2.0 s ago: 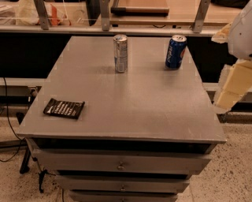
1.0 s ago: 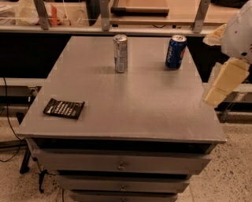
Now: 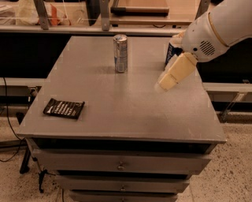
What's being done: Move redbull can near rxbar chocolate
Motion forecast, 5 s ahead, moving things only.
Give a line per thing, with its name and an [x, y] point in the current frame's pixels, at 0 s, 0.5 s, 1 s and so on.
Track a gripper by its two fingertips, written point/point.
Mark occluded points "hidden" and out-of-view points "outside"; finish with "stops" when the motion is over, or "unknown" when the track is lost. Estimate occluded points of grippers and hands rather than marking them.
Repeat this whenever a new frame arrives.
silver Red Bull can: [121, 54] [121, 54] [121, 54] [121, 54] [121, 54] [121, 54] [121, 54] [123, 51] [123, 47] [120, 43] [118, 39]
robot gripper: [159, 90]/[170, 41] [145, 80]/[160, 36] [132, 73]/[152, 35] [123, 67]/[147, 37] [118, 64]/[141, 37] [113, 61]/[135, 38] [111, 58]/[129, 39] [116, 53]/[125, 43] [116, 49]/[122, 42] [114, 46]/[120, 38] [112, 42]/[117, 34]

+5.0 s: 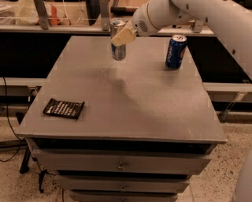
silver Red Bull can: [118, 39] [105, 48] [100, 53] [101, 59] [100, 72] [97, 82] [94, 84] [92, 83] stops
robot gripper: [112, 42]/[117, 34] [100, 51]/[105, 42] [95, 57]/[100, 47] [95, 63]/[100, 53] [94, 76]/[100, 66] [92, 86]/[97, 77] [89, 88]/[94, 78] [87, 88]/[92, 78] stops

